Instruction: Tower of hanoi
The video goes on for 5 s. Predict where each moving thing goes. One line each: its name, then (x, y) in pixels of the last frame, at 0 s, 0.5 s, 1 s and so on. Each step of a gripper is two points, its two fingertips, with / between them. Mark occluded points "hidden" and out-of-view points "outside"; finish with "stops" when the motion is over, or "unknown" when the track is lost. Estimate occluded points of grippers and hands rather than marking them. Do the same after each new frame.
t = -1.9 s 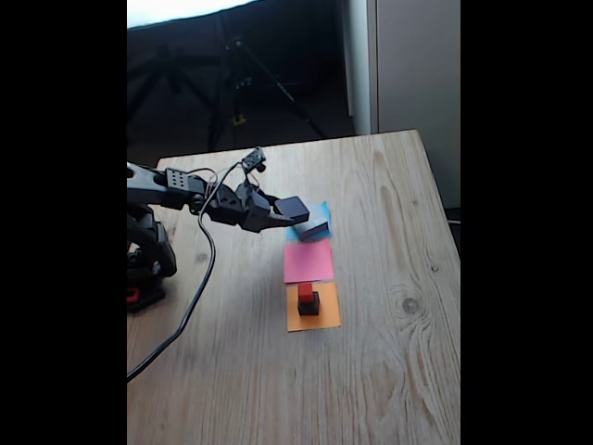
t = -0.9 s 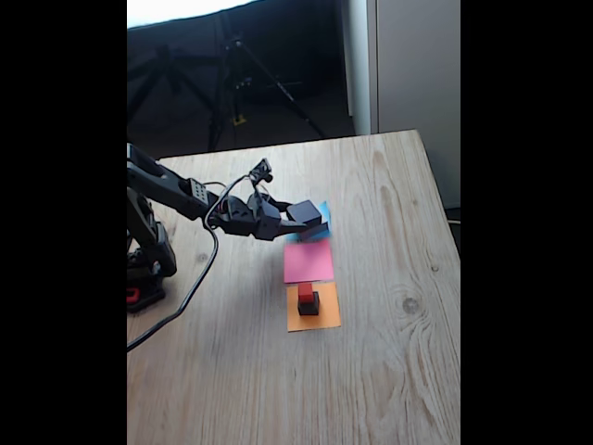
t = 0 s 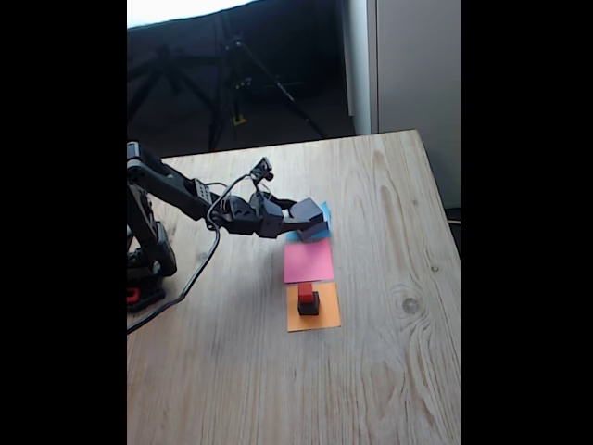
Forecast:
black robot gripper: (310, 223)/(301, 204) (315, 212)/(296, 187) (307, 198)/(298, 184) (274, 175)/(273, 171) (238, 173)/(238, 167) (251, 214)/(254, 199) (276, 257)/(281, 233) (294, 280)/(300, 246) (305, 289)/(311, 250) (309, 295)/(316, 257) (306, 298)/(311, 260)

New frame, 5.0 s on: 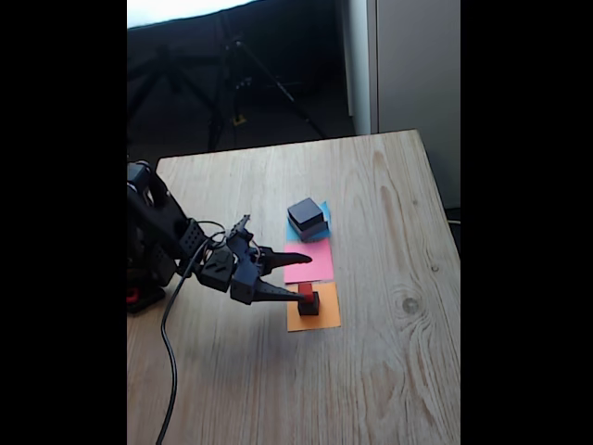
small red cube: (306, 293) (306, 293) (306, 293) (306, 293) (306, 293) (306, 293) (305, 295) (306, 292) (310, 284) (306, 255) (258, 199)
black robot gripper: (306, 298)/(311, 260) (306, 300)/(311, 263) (306, 302)/(313, 267) (307, 303)/(314, 272) (308, 303)/(314, 281) (308, 302)/(313, 284) (307, 302)/(312, 287) (309, 298)/(313, 283) (313, 290)/(317, 276) (311, 263)/(312, 248) (263, 206)/(264, 192)

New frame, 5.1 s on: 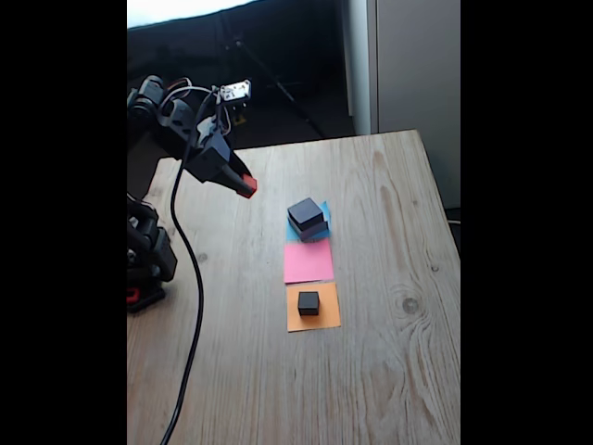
small red cube: (246, 186) (259, 216) (286, 250) (297, 257) (300, 264) (302, 271) stops
black robot gripper: (251, 193)/(253, 180) (264, 222)/(264, 210) (291, 256)/(291, 243) (303, 262)/(302, 248) (307, 261)/(305, 243) (311, 259)/(309, 237) (309, 247)/(309, 241) (274, 259)/(275, 252) (250, 273)/(255, 263) (268, 285)/(275, 266) (287, 296)/(295, 268)

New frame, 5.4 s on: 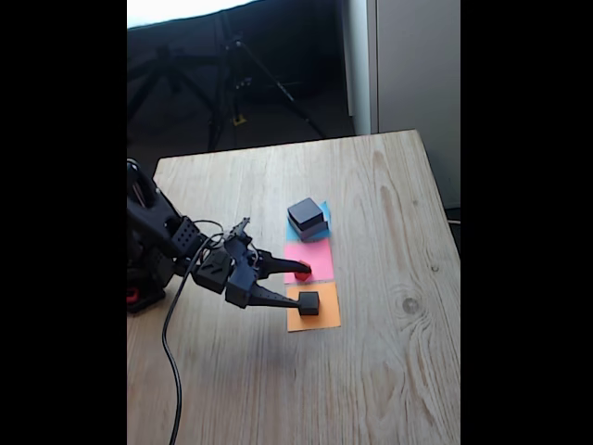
small black block: (309, 303) (309, 303) (309, 303) (309, 303) (309, 303) (309, 303) (308, 305) (308, 308) (308, 311) (301, 299) (297, 266)
black robot gripper: (301, 305)/(311, 270) (299, 310)/(310, 275) (297, 314)/(308, 280) (297, 318)/(308, 283) (300, 319)/(311, 284) (303, 320)/(314, 284) (305, 321)/(314, 289) (306, 320)/(314, 295) (307, 320)/(313, 300) (301, 309)/(307, 288) (300, 276)/(304, 255)

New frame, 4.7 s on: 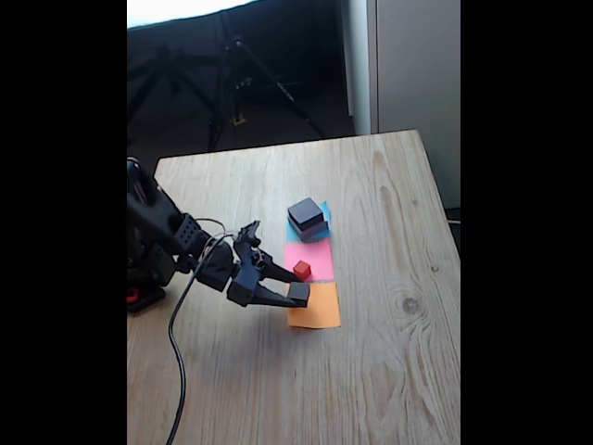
small black block: (298, 295) (296, 247) (261, 193) (236, 151) (252, 164) (290, 200) (299, 203) (300, 205) stops
black robot gripper: (298, 304)/(304, 284) (301, 258)/(304, 236) (266, 203)/(264, 183) (240, 160)/(234, 142) (257, 173)/(251, 157) (294, 207)/(289, 192) (304, 209)/(297, 194) (306, 213)/(298, 198) stops

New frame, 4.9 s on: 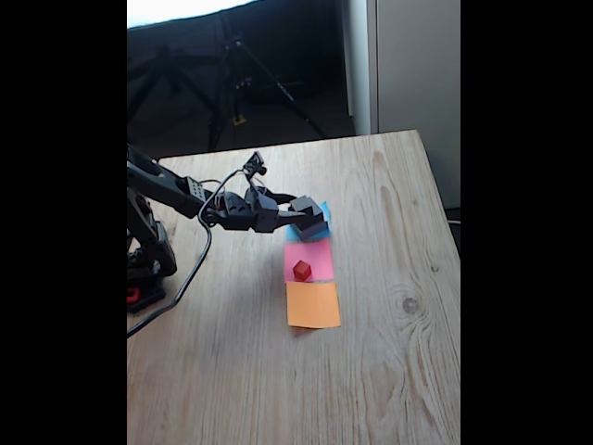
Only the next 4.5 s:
black robot gripper: (307, 216)/(299, 198) (307, 204)/(297, 182) (291, 182)/(288, 174) (247, 190)/(247, 184) (241, 227)/(244, 215) (262, 255)/(266, 234) (272, 265)/(275, 240) (281, 275)/(283, 247) (287, 281)/(287, 250) (286, 280)/(285, 248)

